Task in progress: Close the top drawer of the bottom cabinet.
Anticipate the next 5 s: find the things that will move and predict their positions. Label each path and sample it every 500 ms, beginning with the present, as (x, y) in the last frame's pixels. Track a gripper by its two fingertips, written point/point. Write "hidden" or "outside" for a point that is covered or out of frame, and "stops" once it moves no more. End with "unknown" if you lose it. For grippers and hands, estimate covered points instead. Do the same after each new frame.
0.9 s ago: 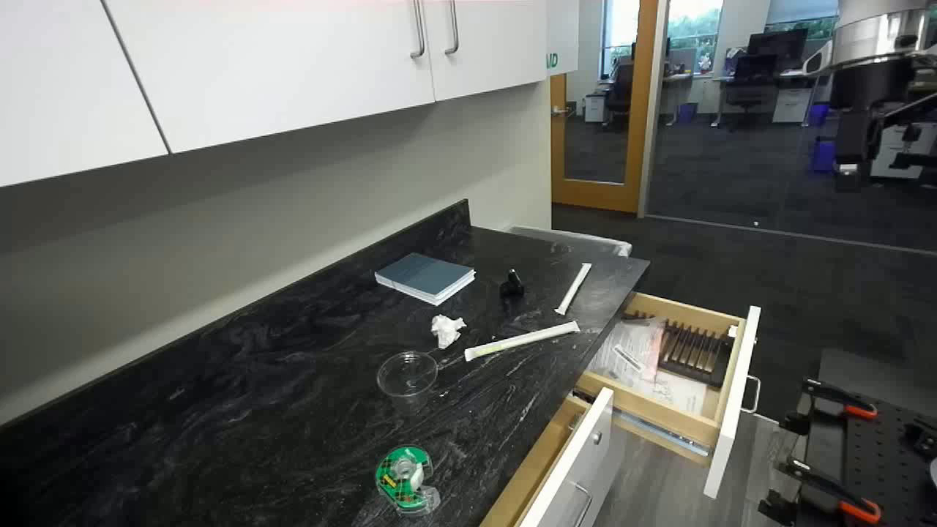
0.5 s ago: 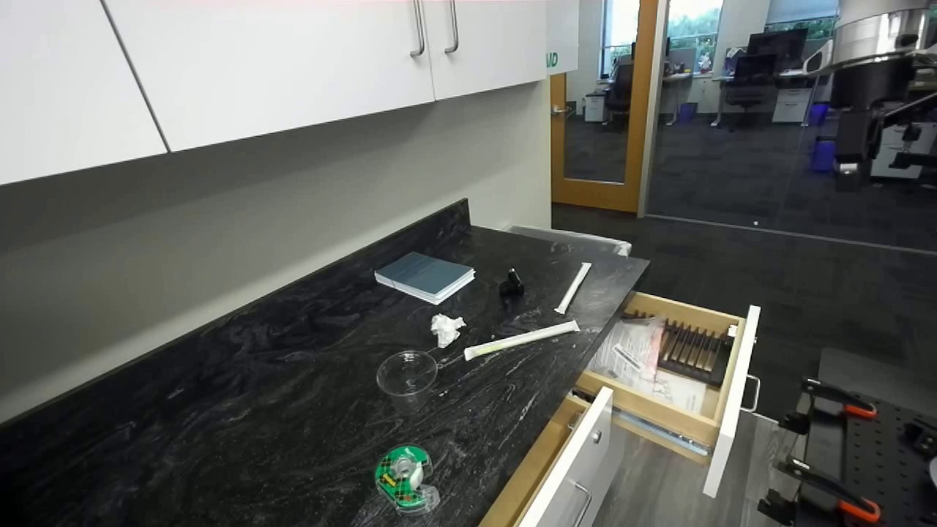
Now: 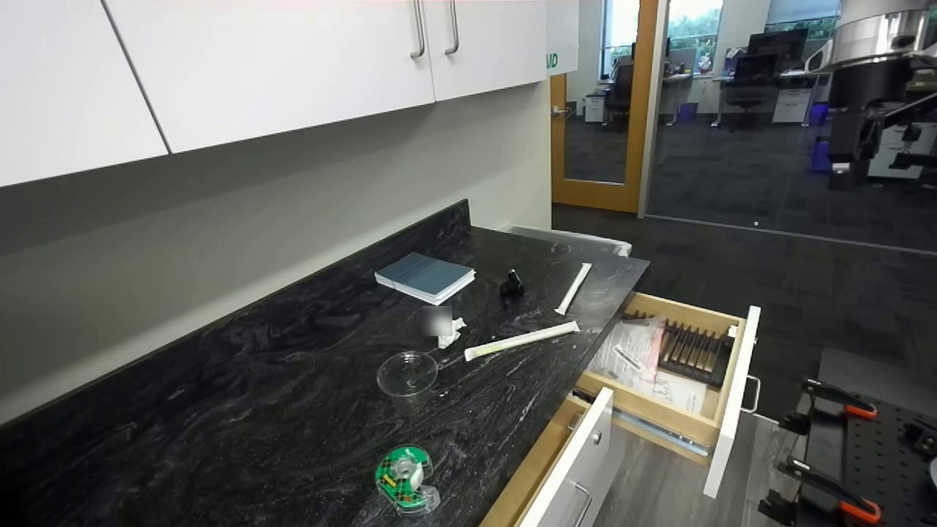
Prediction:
gripper: (851, 184)/(837, 189) (862, 206)/(824, 210) (868, 246)/(820, 245) (866, 251)/(814, 246) (833, 278)/(781, 265) (797, 312)/(747, 295) (805, 321)/(759, 295) (808, 325)/(763, 298) (816, 332)/(792, 316) (806, 333)/(800, 329) (799, 333)/(799, 333)

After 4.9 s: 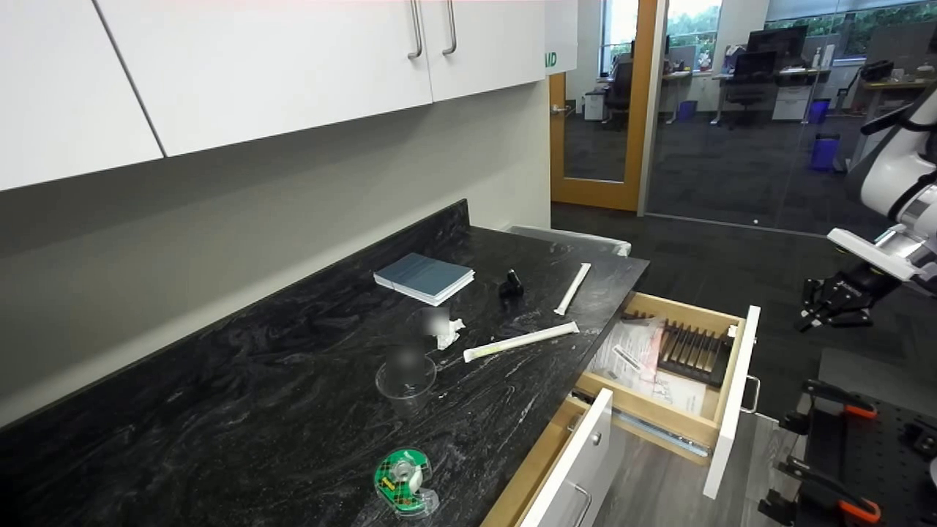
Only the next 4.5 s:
wooden drawer with white front: (674, 373) (674, 373) (666, 371) (657, 368) (647, 365) (623, 357) (599, 348) (586, 344) stops
gripper: (801, 331)/(800, 331) (785, 341)/(785, 341) (766, 363)/(766, 363) (746, 365)/(745, 365) (725, 357)/(725, 357) (680, 346)/(680, 346) (655, 342)/(655, 342) (654, 346)/(654, 346) (699, 315)/(699, 315) unknown

